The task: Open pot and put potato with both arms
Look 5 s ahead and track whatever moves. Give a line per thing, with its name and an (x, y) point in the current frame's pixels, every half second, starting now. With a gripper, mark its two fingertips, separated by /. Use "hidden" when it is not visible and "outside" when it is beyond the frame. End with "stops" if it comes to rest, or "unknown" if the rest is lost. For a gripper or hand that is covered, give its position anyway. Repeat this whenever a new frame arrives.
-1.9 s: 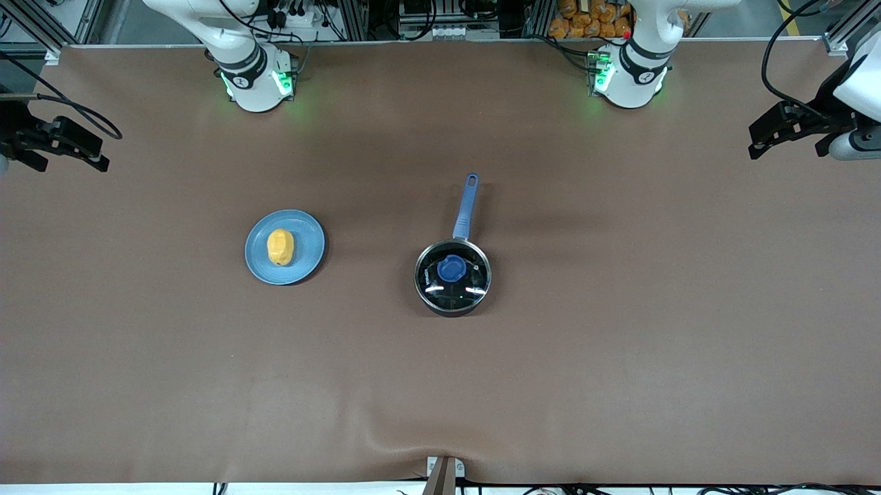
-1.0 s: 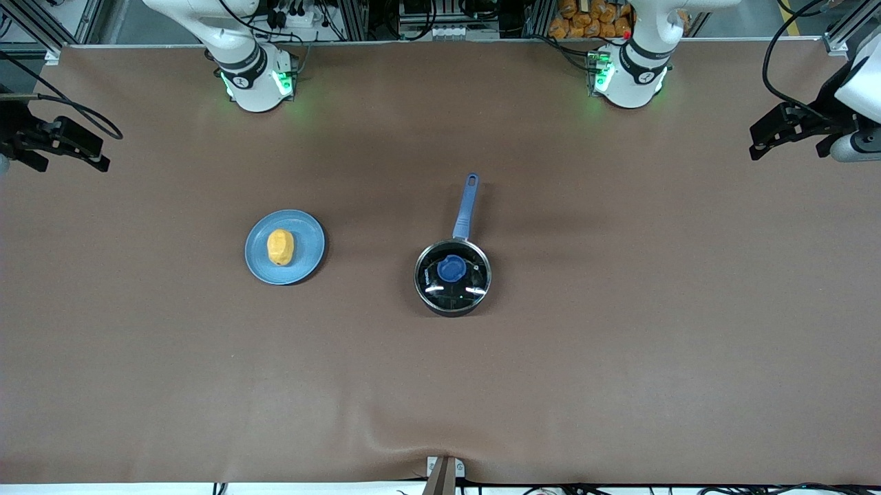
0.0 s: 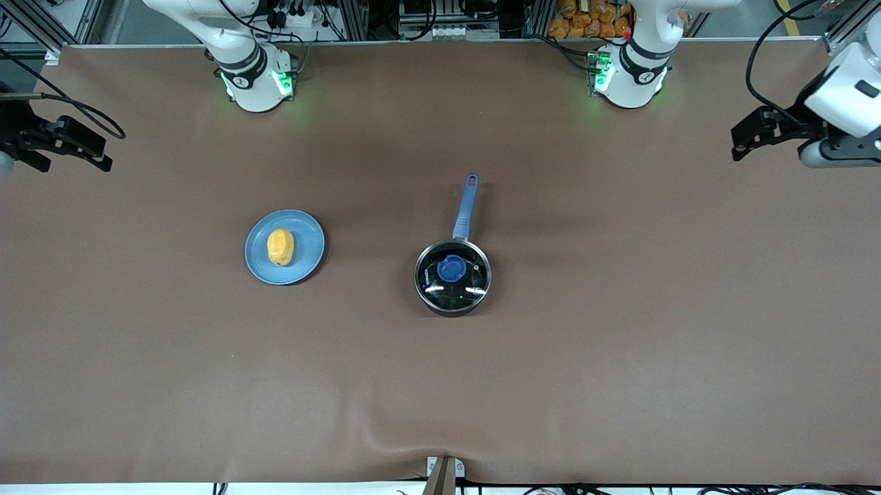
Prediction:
robot's left gripper: (735, 157)/(796, 155) (638, 172)/(694, 169) (541, 207)/(590, 199) (488, 251)/(530, 233) (456, 273)/(490, 249) (440, 284)/(469, 257) (438, 287)/(465, 260) (437, 288)/(464, 261) (441, 286)/(460, 266) (442, 285)/(460, 266) (447, 281)/(465, 262)
robot's right gripper: (51, 167)/(108, 166) (52, 167)/(109, 166) (52, 167)/(109, 166) (52, 167)/(109, 166) (53, 167)/(110, 166) (58, 167)/(116, 166) (86, 171)/(142, 170) (108, 186)/(161, 185) (145, 204)/(195, 201) (182, 217)/(227, 213) (219, 229)/(260, 223)

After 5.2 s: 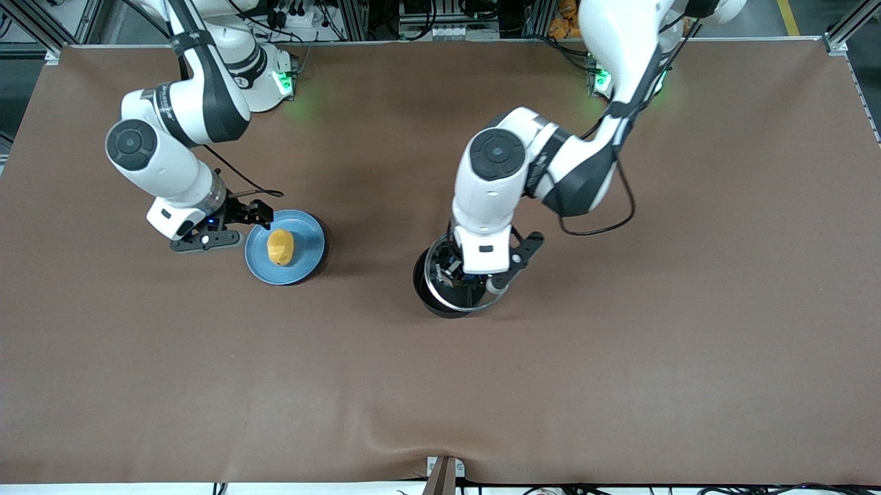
yellow potato: (281, 247) (281, 247) (281, 247) (281, 247) (301, 242) (322, 235) (353, 237) (404, 255) (445, 272) (451, 275) (453, 275)
glass lid with blue knob: (465, 274) (539, 280) (616, 283) (646, 287) stops
robot's left gripper: (457, 282)/(476, 262) (528, 292)/(550, 273) (609, 295)/(632, 281) (639, 296)/(661, 287) (657, 290)/(678, 284) (646, 293)/(667, 286) (654, 302)/(686, 291) (707, 279)/(746, 268) (753, 232)/(803, 224) (752, 181)/(813, 175) (760, 170)/(822, 163)
robot's right gripper: (225, 232)/(265, 226) (244, 240)/(282, 234) (256, 248)/(292, 242) (263, 249)/(295, 245) (270, 250)/(290, 247) (271, 234)/(294, 231) (352, 232)/(377, 230) (424, 249)/(447, 248) (434, 272)/(456, 271) (442, 276)/(463, 275) (441, 278)/(467, 276)

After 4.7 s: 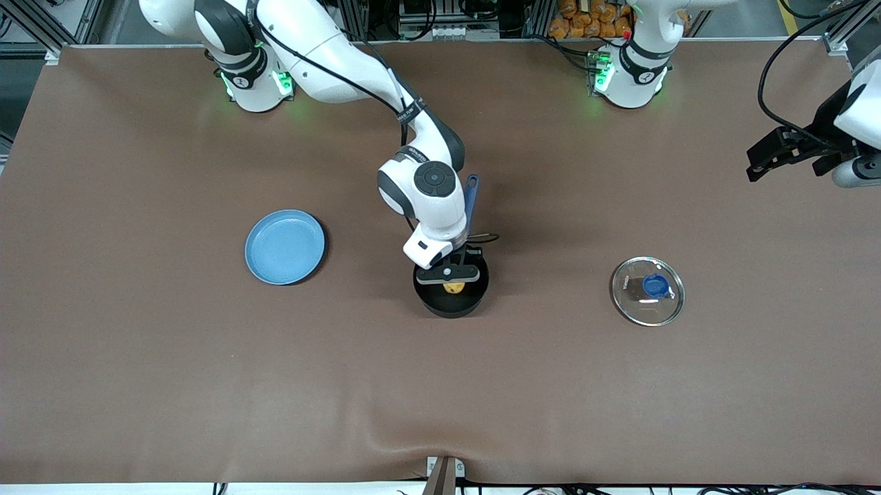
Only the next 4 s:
robot's right gripper: (443, 277)/(464, 276) (439, 277)/(469, 276) (438, 270)/(464, 270) (368, 209)/(411, 208) (193, 178)/(247, 174) (66, 176)/(123, 175) (57, 185)/(113, 184) (64, 184)/(120, 181) (51, 182)/(110, 180)

